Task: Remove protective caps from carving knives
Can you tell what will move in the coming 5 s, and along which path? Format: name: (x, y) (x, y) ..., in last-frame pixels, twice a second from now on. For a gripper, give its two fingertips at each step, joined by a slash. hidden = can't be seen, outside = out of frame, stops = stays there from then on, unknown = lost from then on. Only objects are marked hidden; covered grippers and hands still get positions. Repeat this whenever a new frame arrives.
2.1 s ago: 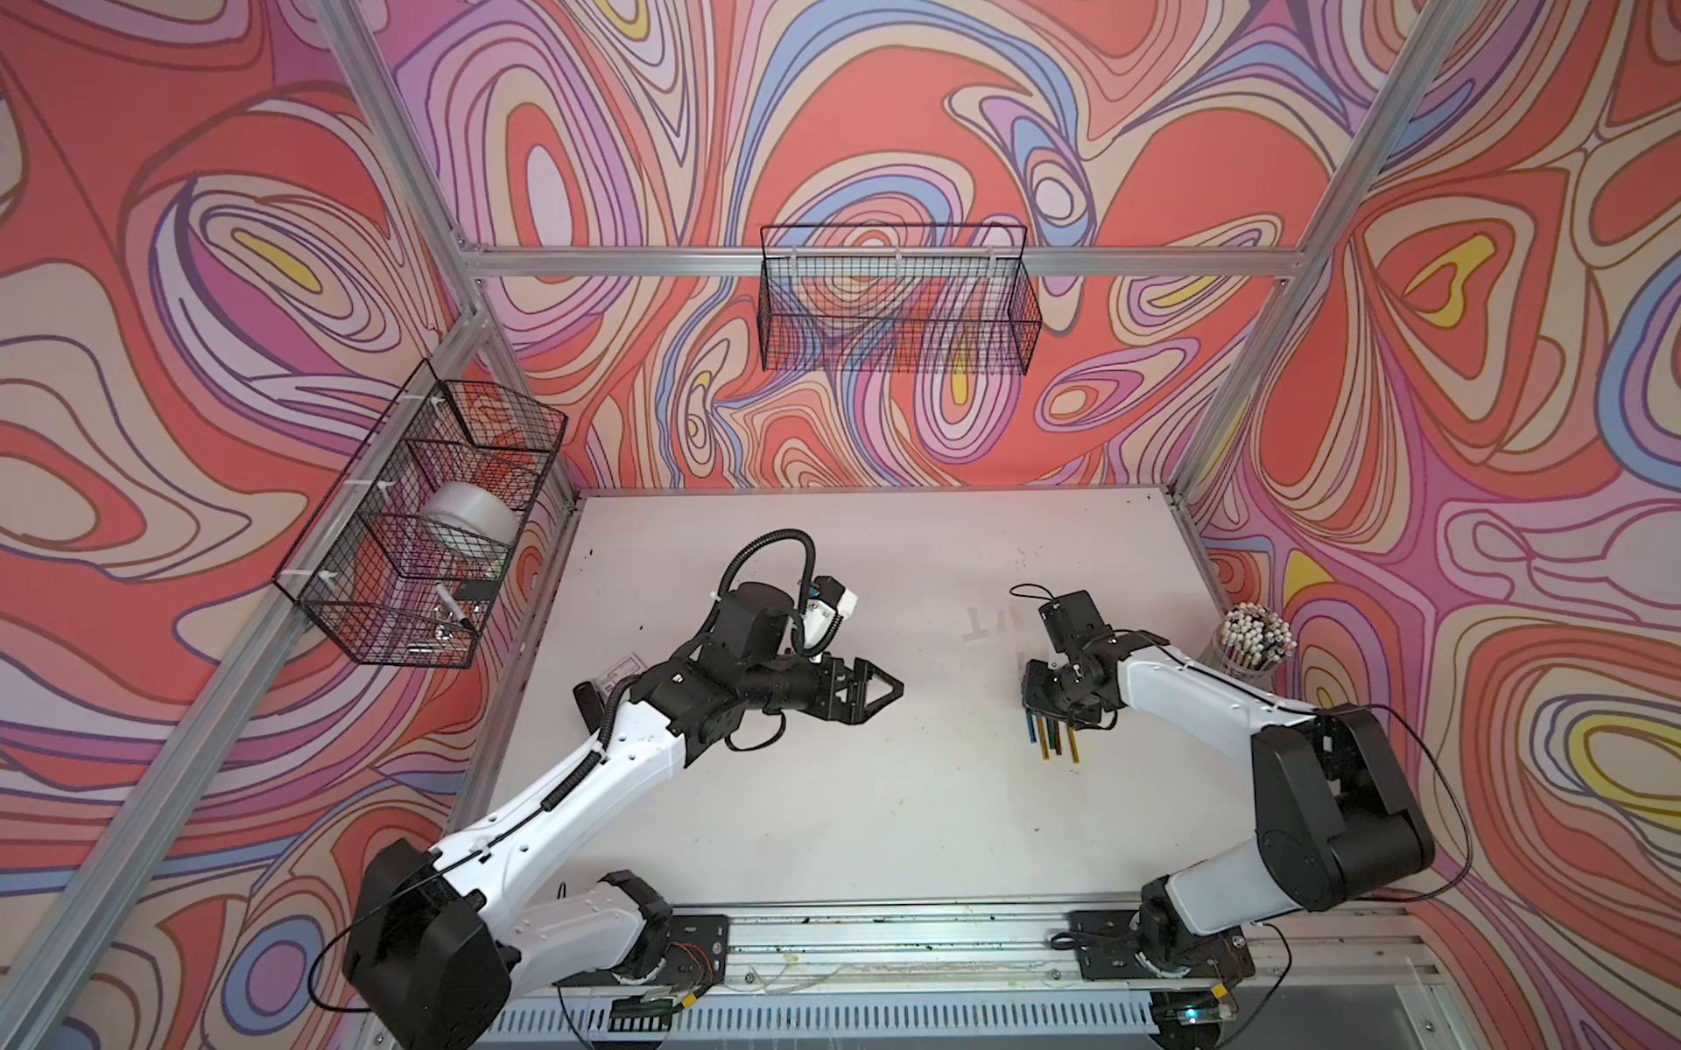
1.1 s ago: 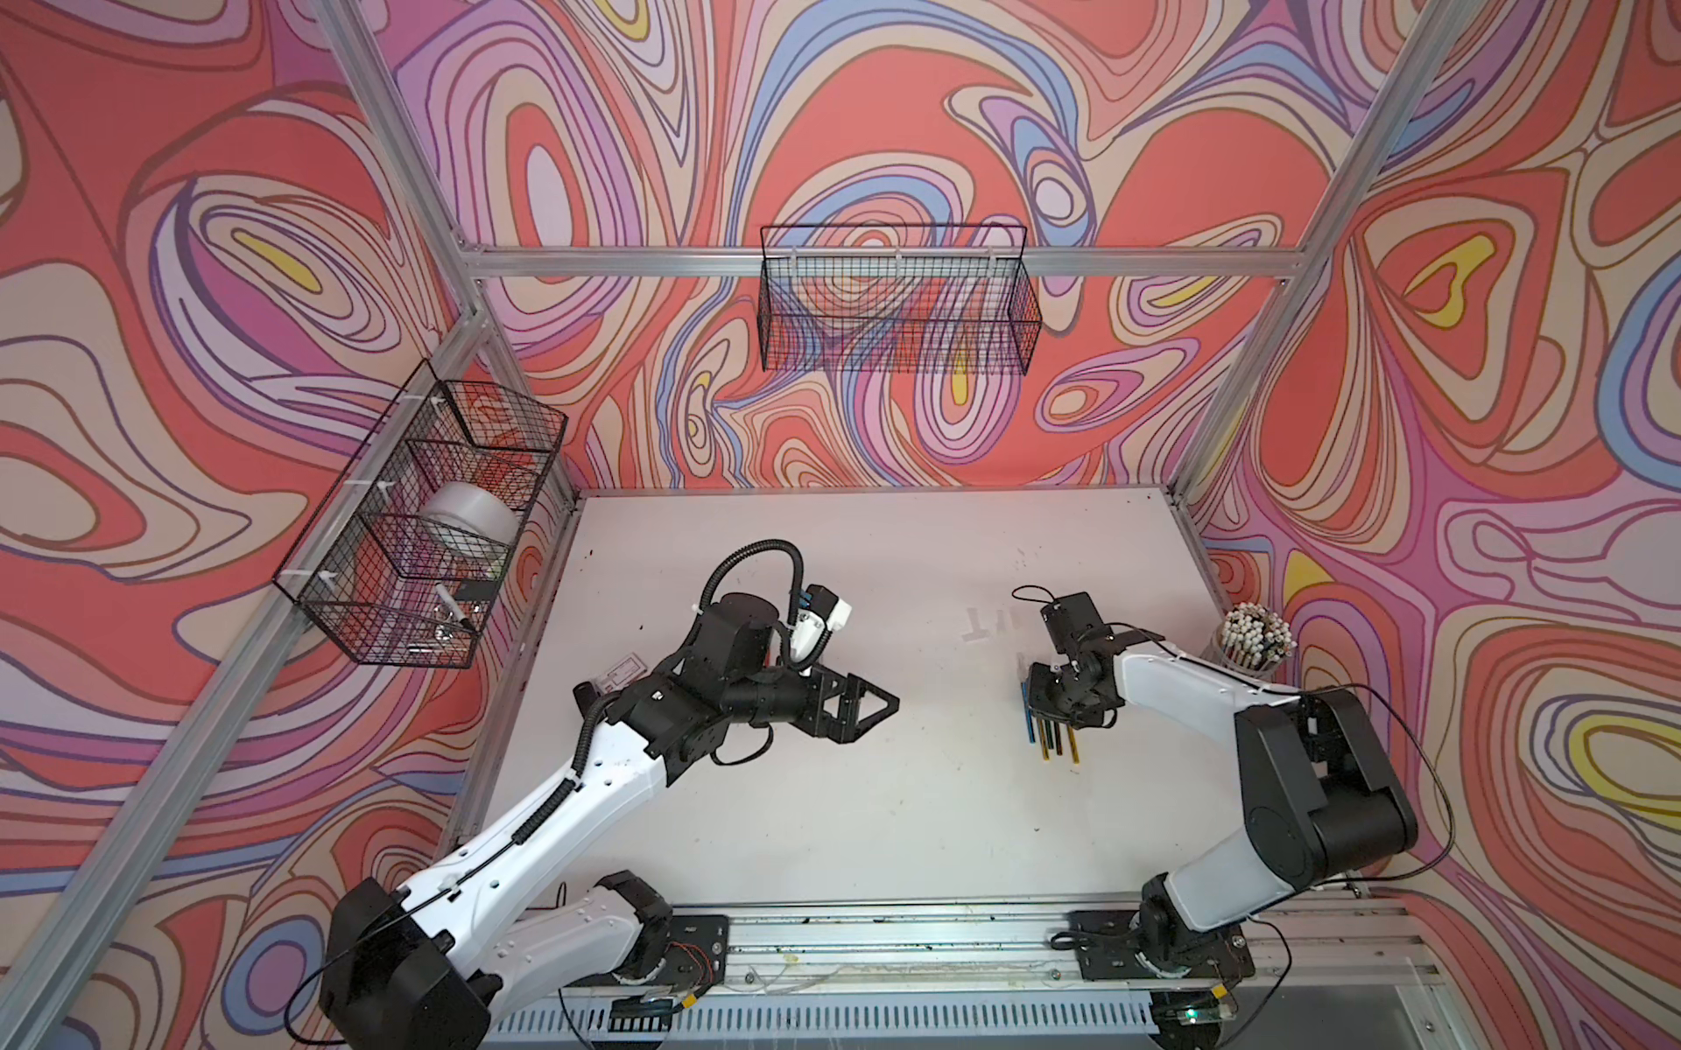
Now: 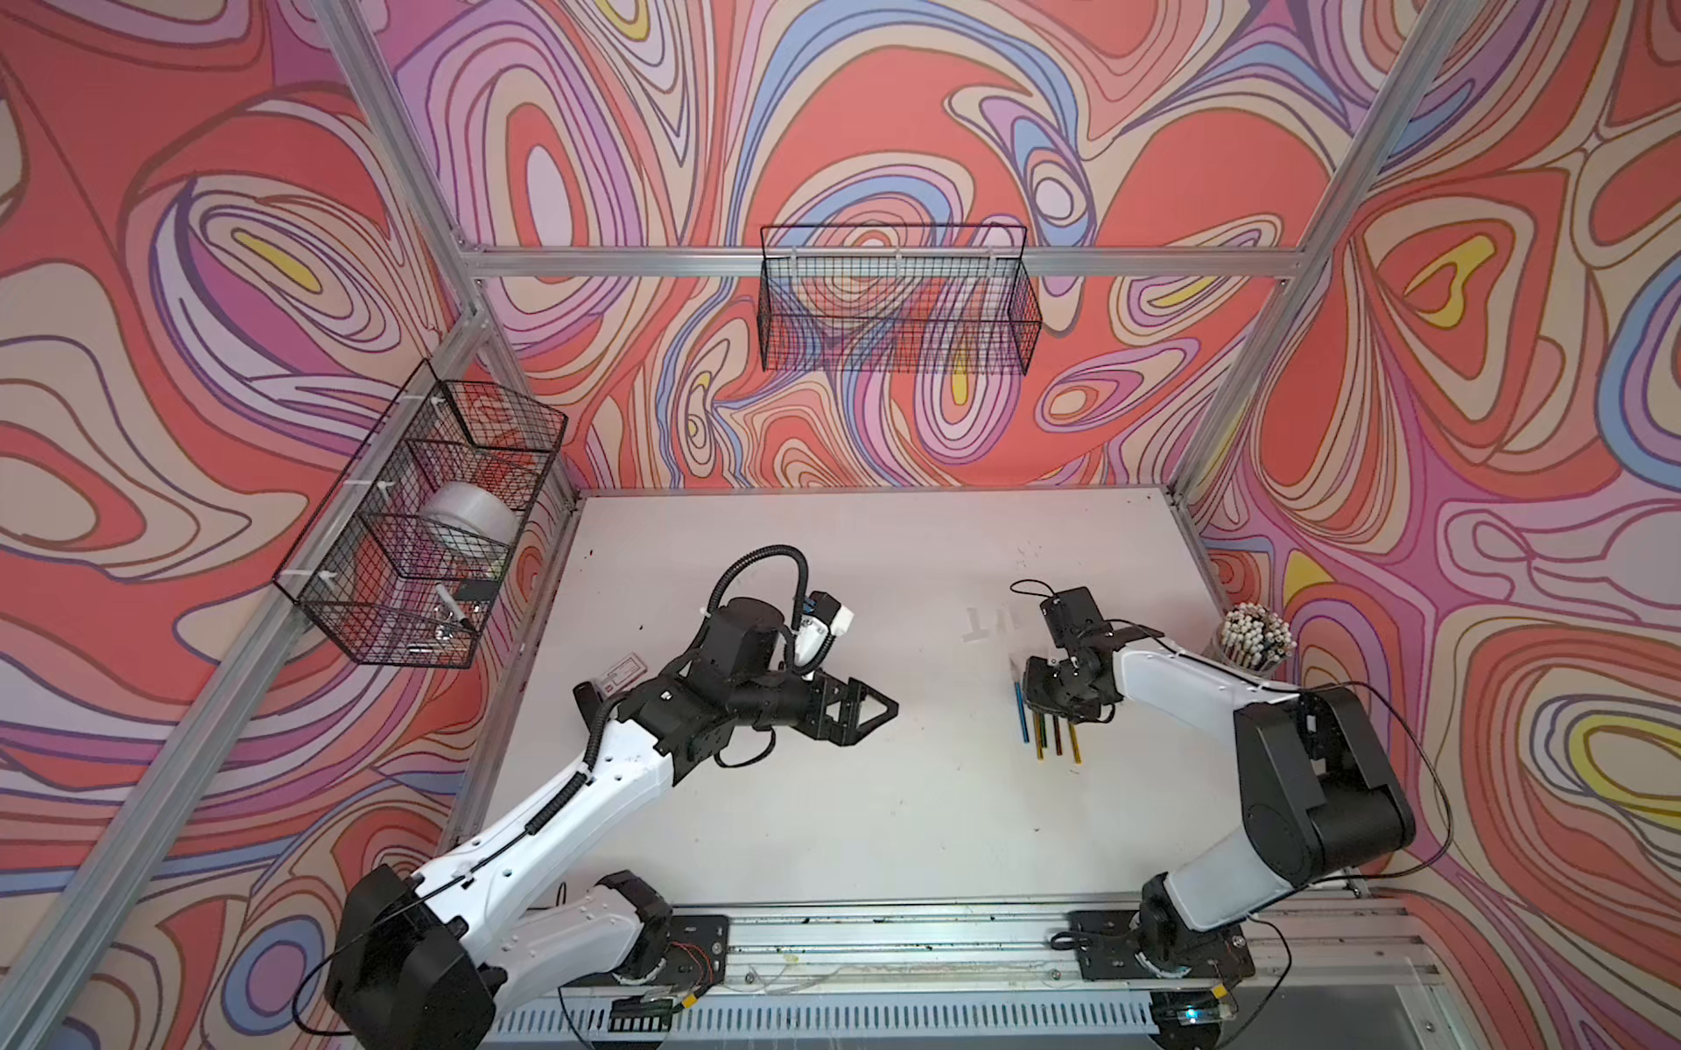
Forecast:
blue carving knife: (1019, 701) (1021, 701) (1023, 701) (1024, 701) (1017, 696) (980, 664) (952, 664) (945, 662) (941, 664) (936, 674) (935, 689)
clear protective cap: (1014, 664) hidden hidden hidden hidden (977, 622) (950, 621) (942, 617) (938, 619) (934, 628) (934, 642)
robot's left gripper: (850, 692)/(895, 709) (852, 690)/(897, 706) (856, 686)/(900, 700) (858, 683)/(902, 695) (857, 685)/(901, 695) (873, 701)/(909, 698) (921, 695)/(943, 689) (939, 685)/(952, 680) (949, 680)/(952, 679) (944, 688)/(946, 687) (943, 706)/(945, 706)
robot's right gripper: (1032, 701)/(1044, 704) (1028, 688)/(1038, 691) (1021, 684)/(1031, 686) (1020, 688)/(1029, 690) (1015, 685)/(1020, 685) (975, 644)/(979, 645) (947, 643)/(950, 644) (939, 642)/(942, 643) (936, 645)/(938, 646) (935, 643)/(948, 649) (929, 631)/(942, 636)

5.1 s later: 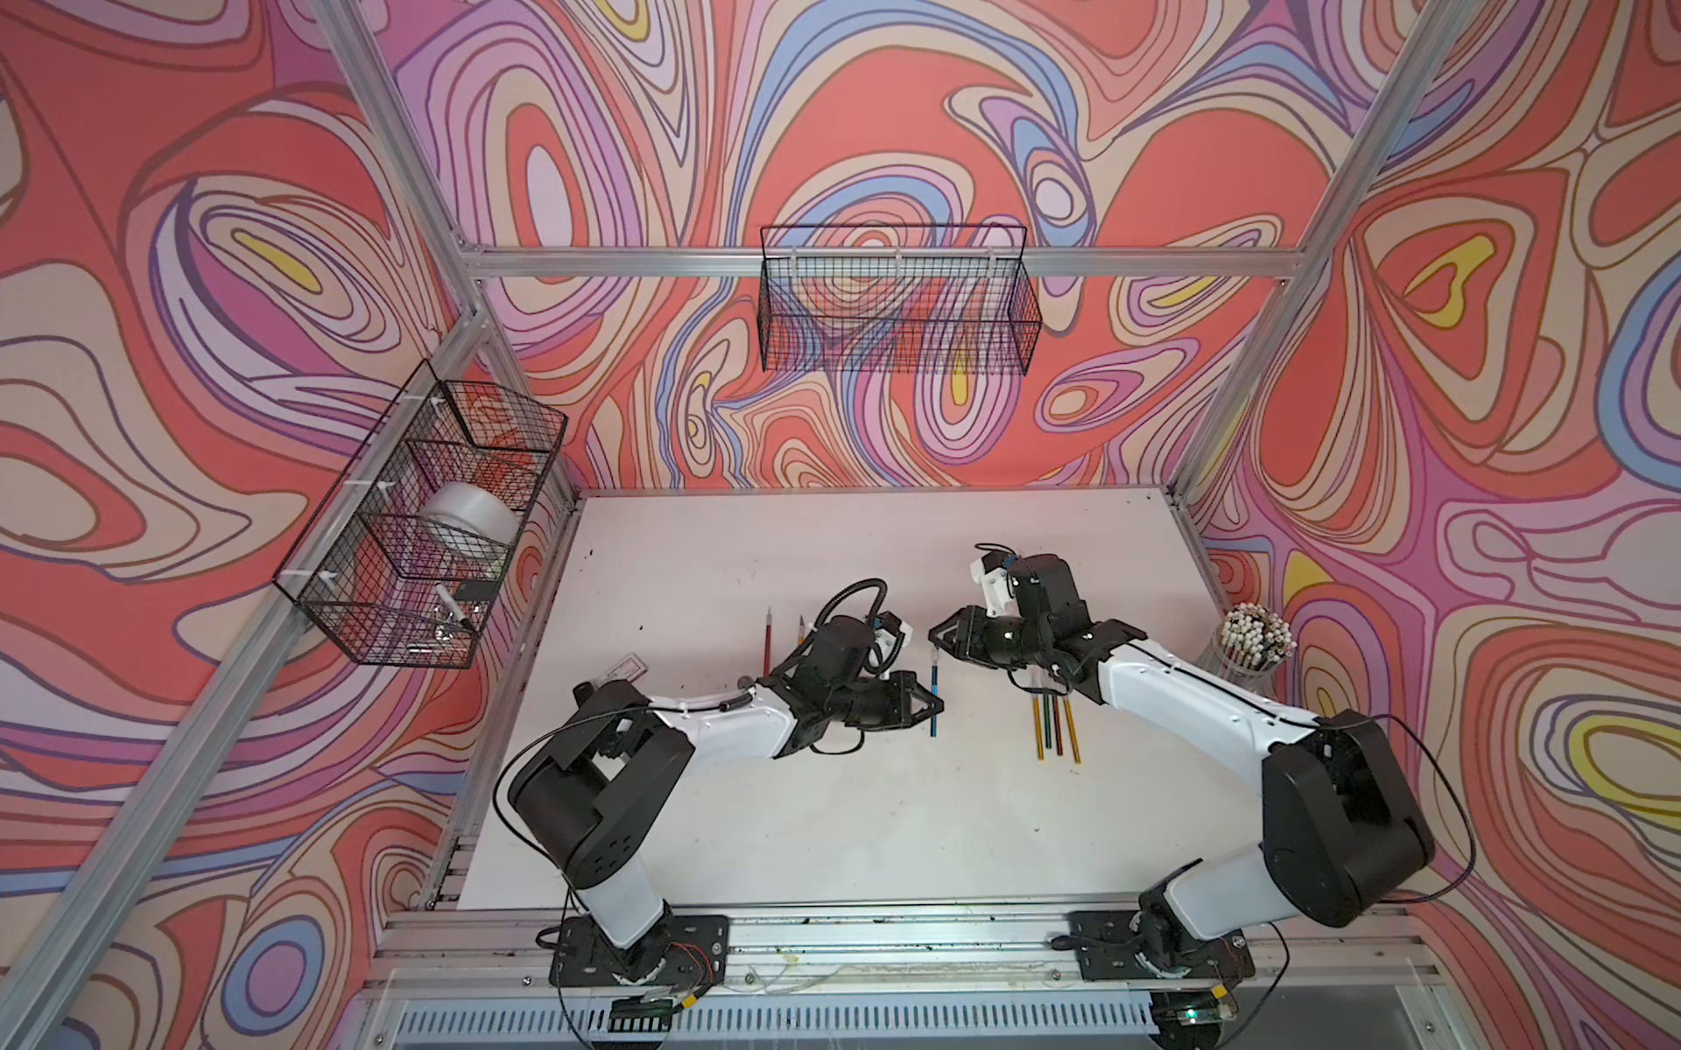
blue carving knife: (935, 693) (935, 701) (933, 703) (929, 705) (925, 709) (919, 714) (913, 718) (911, 712) (908, 706) (902, 698) (878, 685)
robot's left gripper: (939, 708)/(942, 708) (939, 713)/(941, 713) (936, 718)/(939, 717) (932, 717)/(935, 717) (931, 743)/(934, 743) (921, 740)/(925, 741) (914, 739)/(917, 740) (911, 741)/(914, 741) (911, 737)/(914, 737) (899, 709)/(903, 709) (866, 685)/(870, 685)
robot's right gripper: (930, 635)/(943, 639) (928, 644)/(936, 646) (928, 647)/(932, 648) (929, 645)/(933, 647) (946, 604)/(950, 606) (947, 617)/(952, 618) (956, 623)/(963, 624) (956, 622)/(967, 624) (960, 608)/(972, 610) (962, 623)/(978, 625) (960, 651)/(979, 653)

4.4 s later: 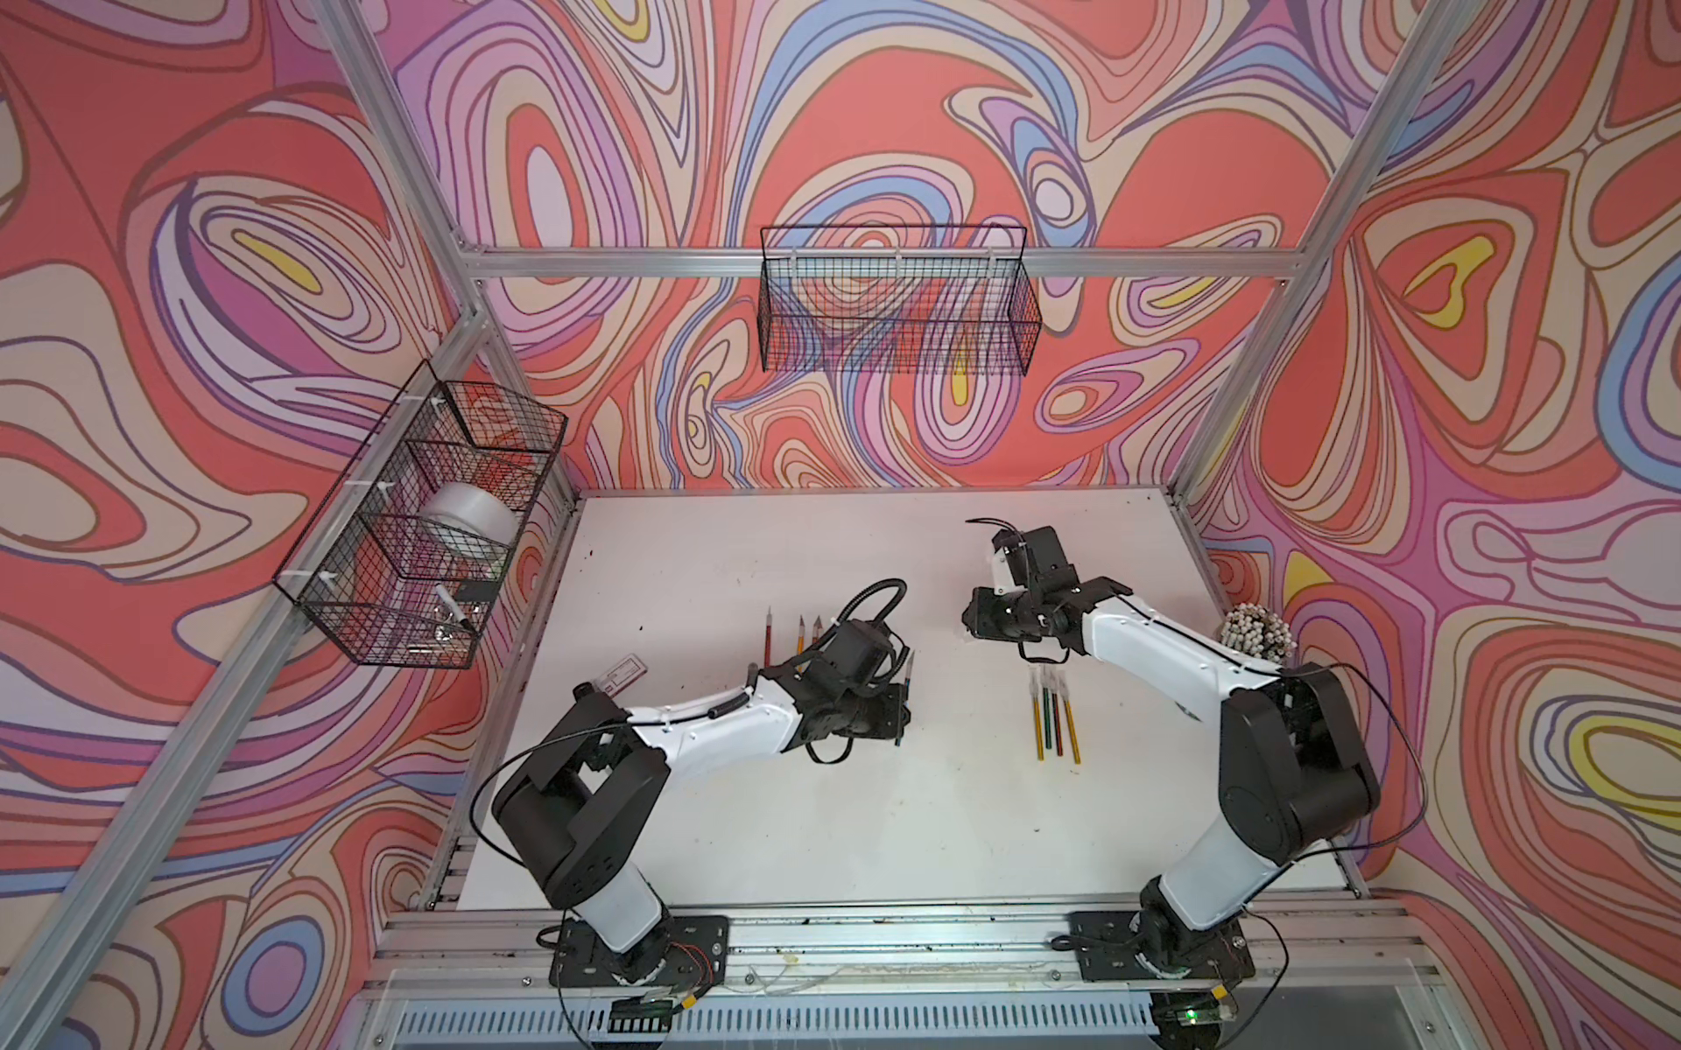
blue carving knife: (906, 701) (883, 688) (859, 675) (840, 664) (838, 669) (835, 664) (835, 667) (835, 669) hidden hidden hidden
robot's left gripper: (904, 717)/(908, 717) (875, 686)/(878, 686) (846, 677)/(855, 677) (842, 677)/(851, 677) (837, 684)/(846, 684) (838, 677)/(847, 676) (838, 677)/(850, 676) (837, 677)/(849, 676) (839, 696)/(851, 695) (864, 709)/(878, 711) (878, 715)/(893, 717)
robot's right gripper: (964, 618)/(978, 619) (959, 645)/(978, 647) (961, 660)/(979, 663) (937, 647)/(948, 651) (876, 637)/(880, 639) (844, 643)/(845, 643) (844, 658)/(844, 658) (844, 657)/(844, 658) (882, 642)/(886, 642) (966, 684)/(979, 685) (1026, 699)/(1038, 702)

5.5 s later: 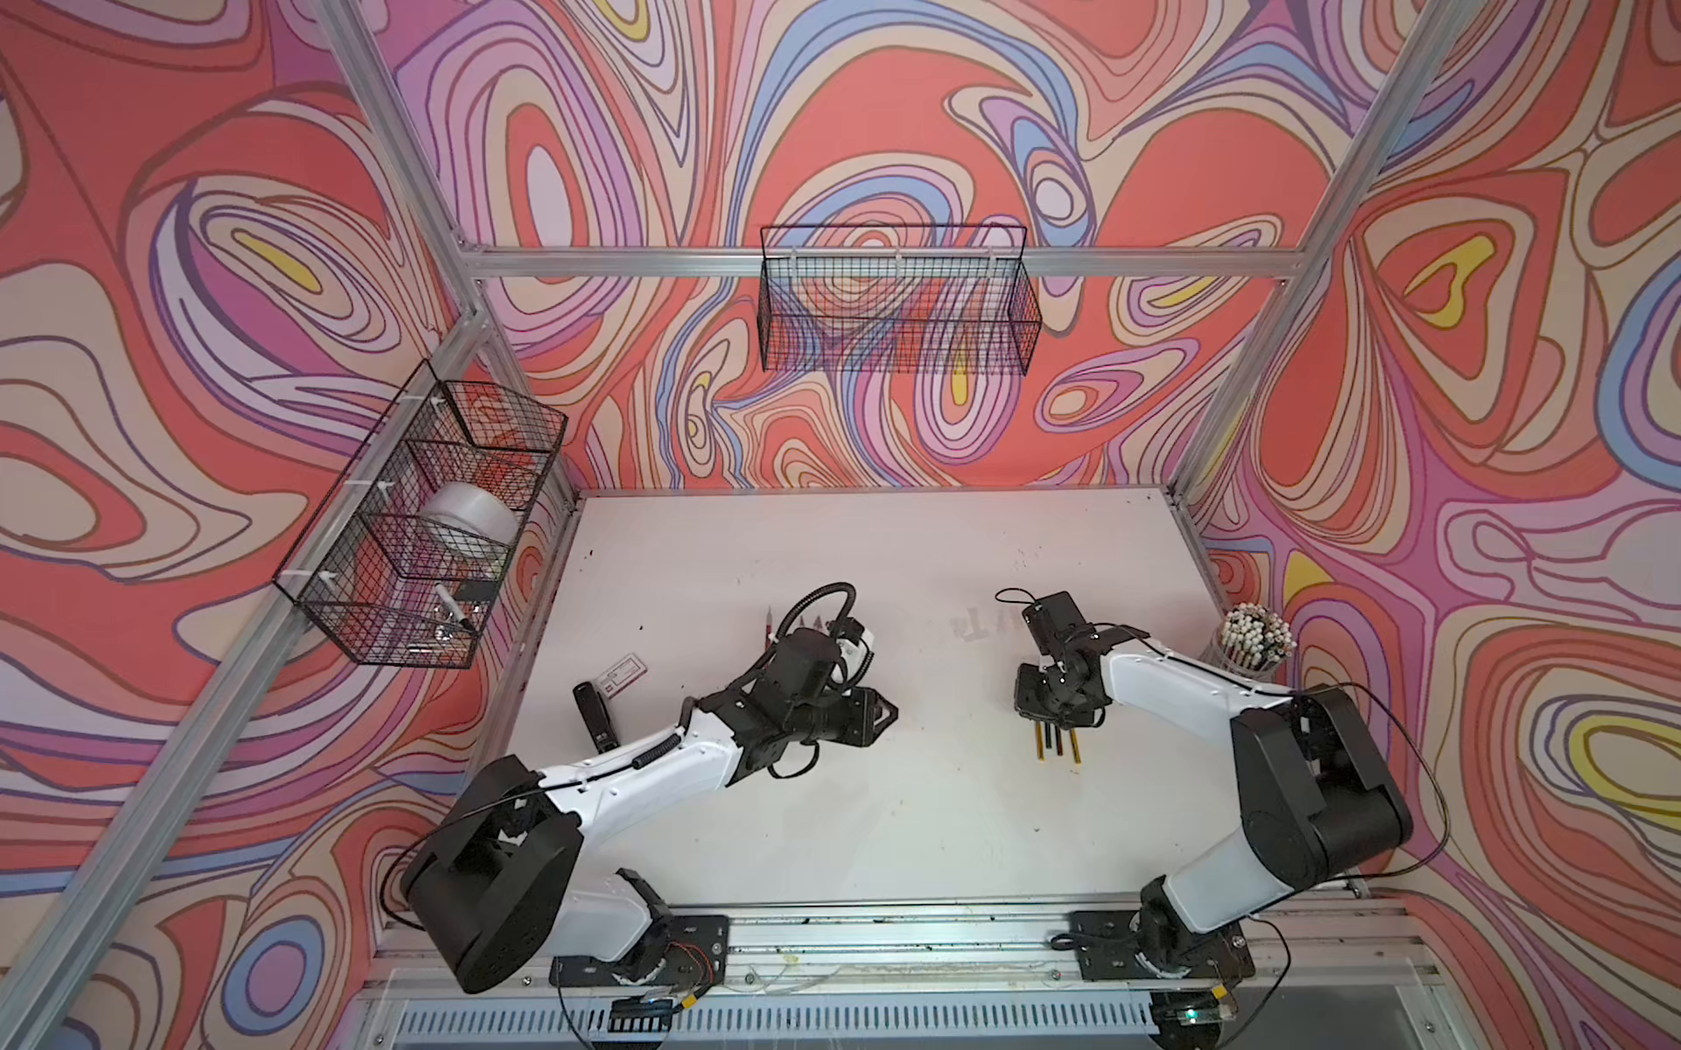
yellow carving knife: (1038, 717) (1031, 714) (1024, 712) (1003, 704) (971, 692) (939, 680) (927, 688) (917, 702) (905, 714) stops
clear protective cap: hidden hidden hidden hidden hidden (930, 638) (921, 647) (909, 659) (898, 667) (893, 667) (893, 654)
robot's left gripper: (883, 712)/(898, 714) (885, 714)/(901, 717) (888, 713)/(903, 715) (903, 716)/(918, 716) (926, 711)/(938, 709) (928, 708)/(939, 706) (898, 684)/(910, 680) (901, 667)/(920, 659) stops
robot's right gripper: (1030, 710)/(1041, 712) (1030, 711)/(1040, 713) (1030, 709)/(1036, 710) (992, 679)/(996, 680) (938, 666)/(941, 667) (927, 664)/(930, 665) (928, 677)/(931, 677) (908, 689)/(911, 689) (896, 702)/(899, 702) stops

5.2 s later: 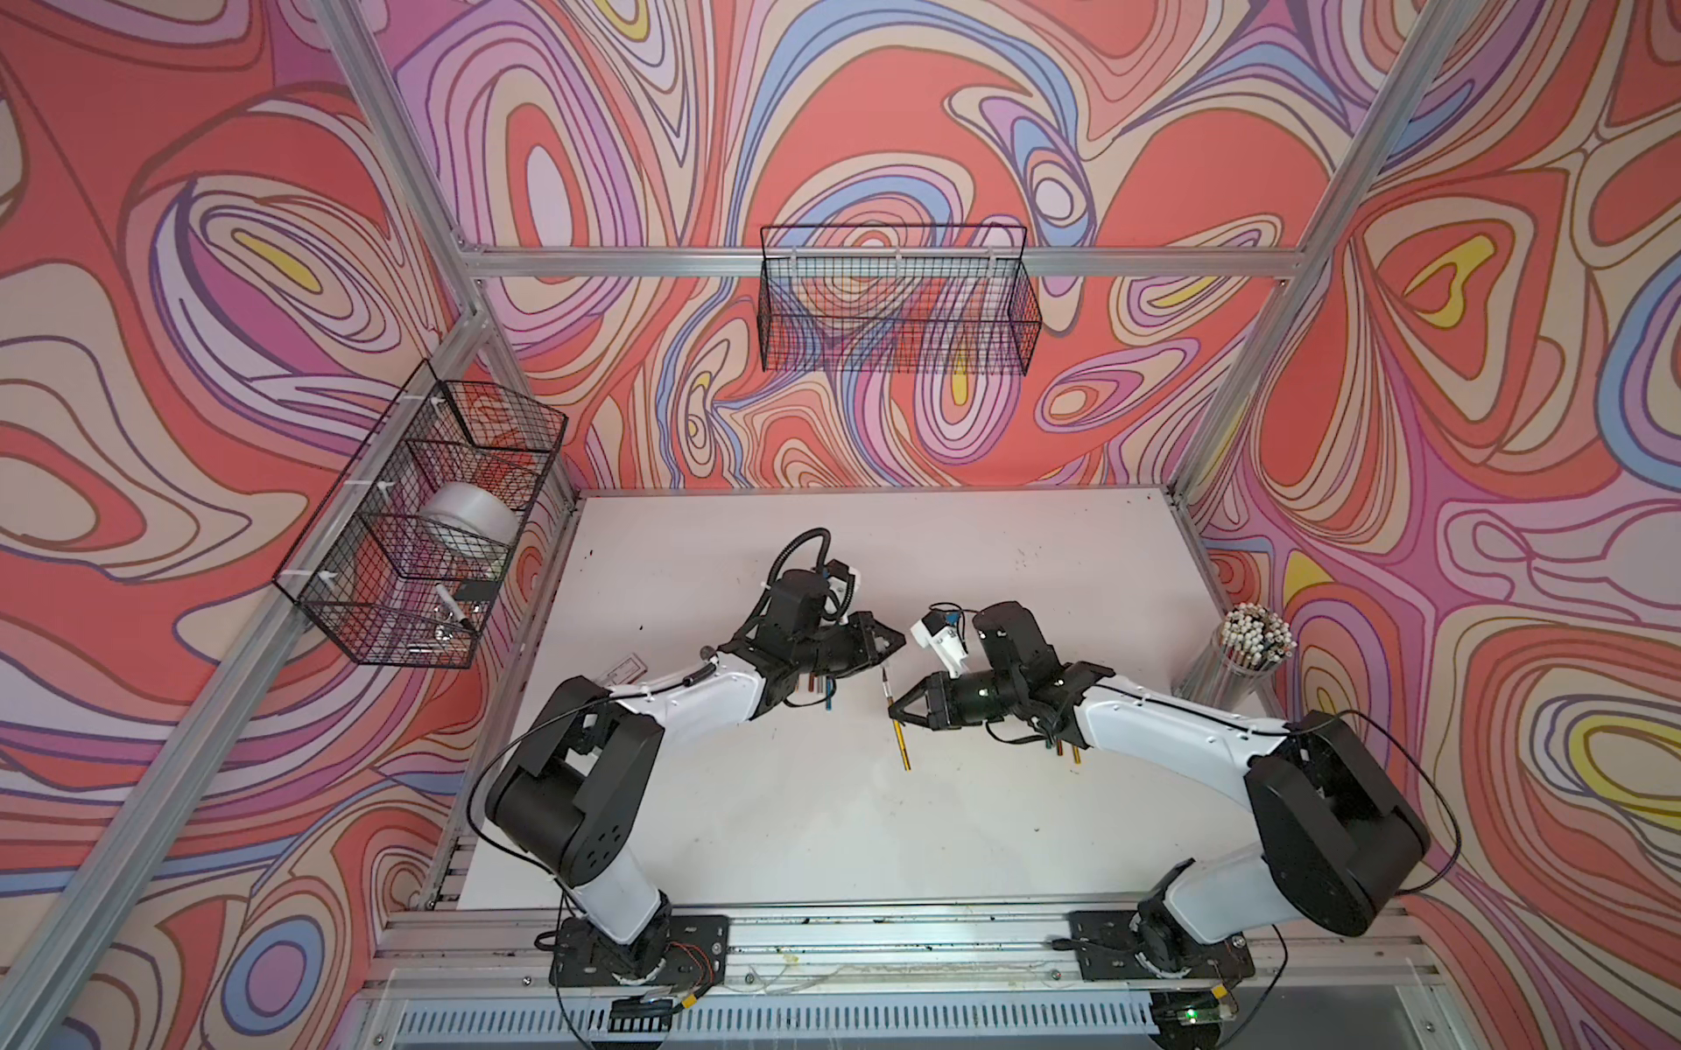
yellow carving knife: (896, 724) (906, 727) (917, 722) (887, 699) (858, 676) (838, 667) stops
clear protective cap: (893, 648) (893, 633) (875, 638) (839, 650) (802, 662) (791, 667) (815, 666) (851, 665) (884, 664) (903, 664) (922, 664)
robot's left gripper: (899, 642)/(904, 640) (892, 631)/(897, 629) (869, 636)/(874, 634) (793, 649)/(799, 647) (780, 664)/(786, 662) (784, 666)/(790, 664) (794, 660)/(799, 657) (818, 647)/(823, 644) (884, 665)/(889, 662) (914, 664)/(919, 660) (920, 664)/(925, 660)
robot's right gripper: (891, 713)/(893, 713) (900, 720)/(902, 720) (913, 712)/(916, 712) (877, 680)/(880, 681) (848, 667)/(851, 668) (839, 655)/(848, 658) (842, 660)/(851, 662) (891, 700)/(901, 701) (924, 696)/(934, 699) (919, 689)/(929, 694) (912, 683)/(920, 687)

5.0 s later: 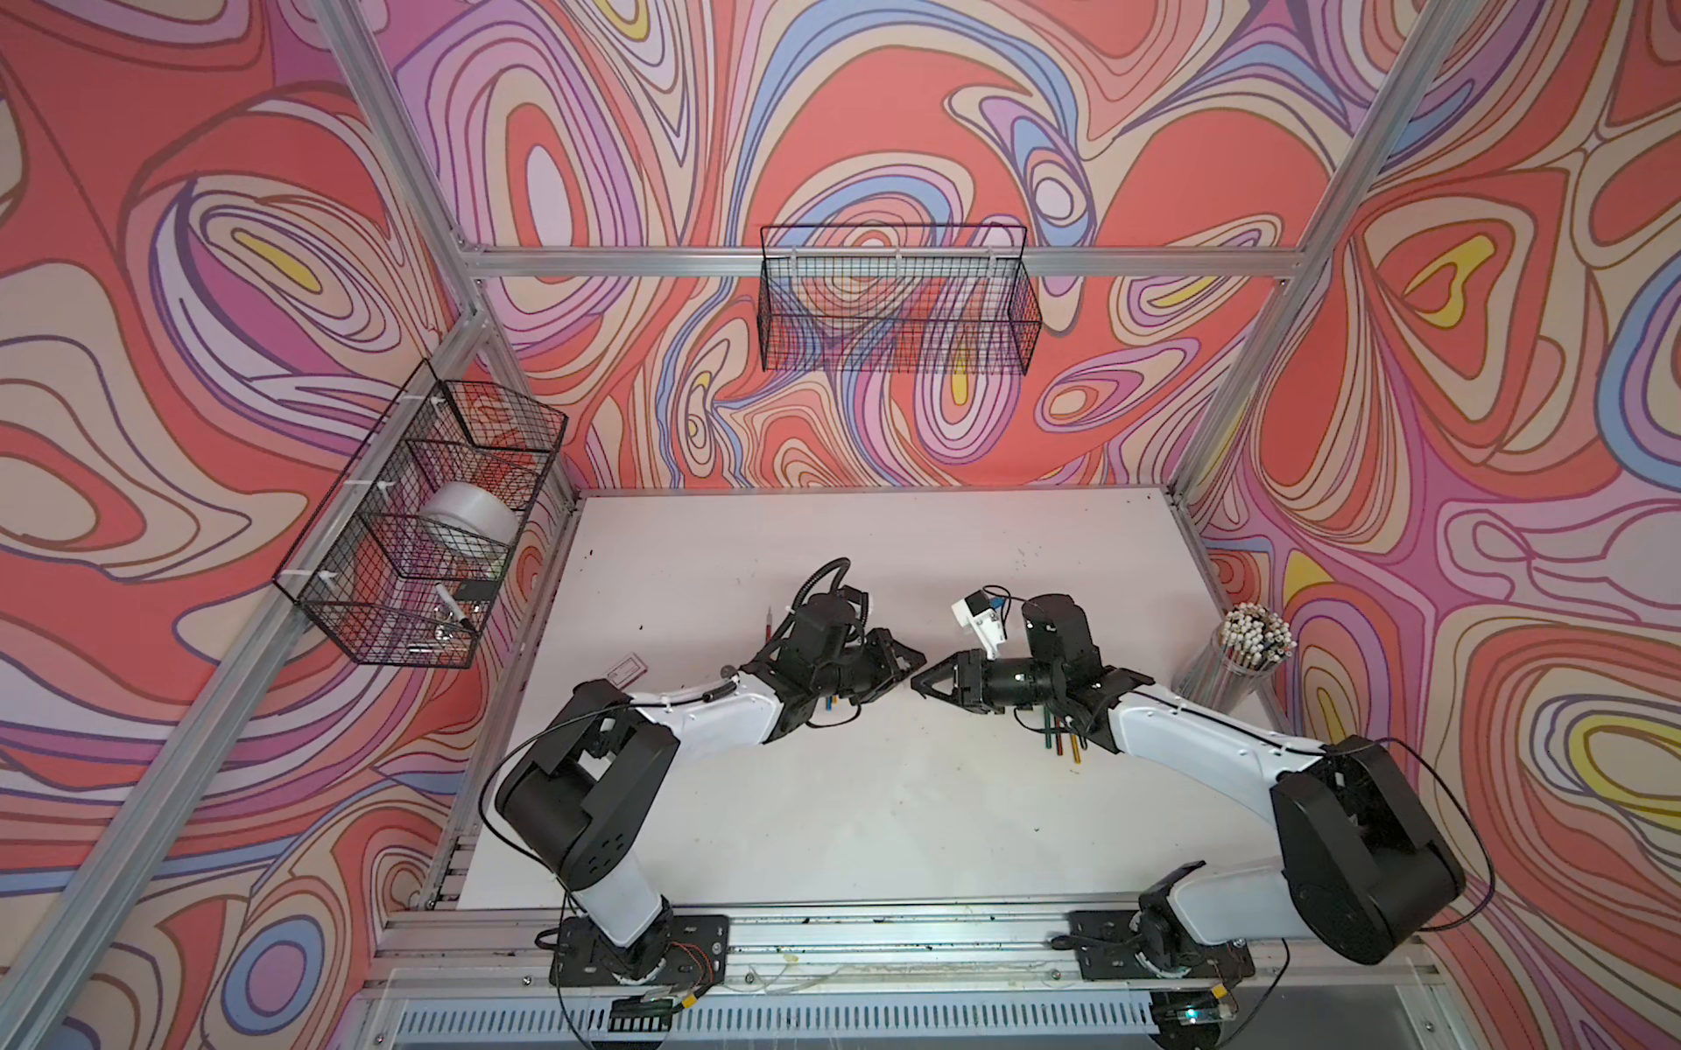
clear protective cap: (922, 664) (919, 667) (919, 669) (918, 674) (917, 679) (933, 677) (963, 666) (973, 658) (975, 644) (964, 619) hidden
robot's left gripper: (920, 664)/(925, 660) (922, 665)/(927, 661) (924, 663)/(928, 659) (924, 661)/(928, 657) (922, 663)/(933, 654) (884, 648)/(919, 616) (872, 655)/(913, 633) (872, 665)/(914, 646) (872, 667)/(914, 648) stops
robot's right gripper: (912, 683)/(920, 687) (906, 687)/(913, 689) (906, 684)/(913, 686) (903, 682)/(907, 684) (907, 680)/(910, 681) (928, 685)/(933, 686) (970, 673)/(975, 675) (977, 657)/(987, 660) (980, 650)/(996, 654) (962, 616)/(978, 620) (955, 624)/(967, 626)

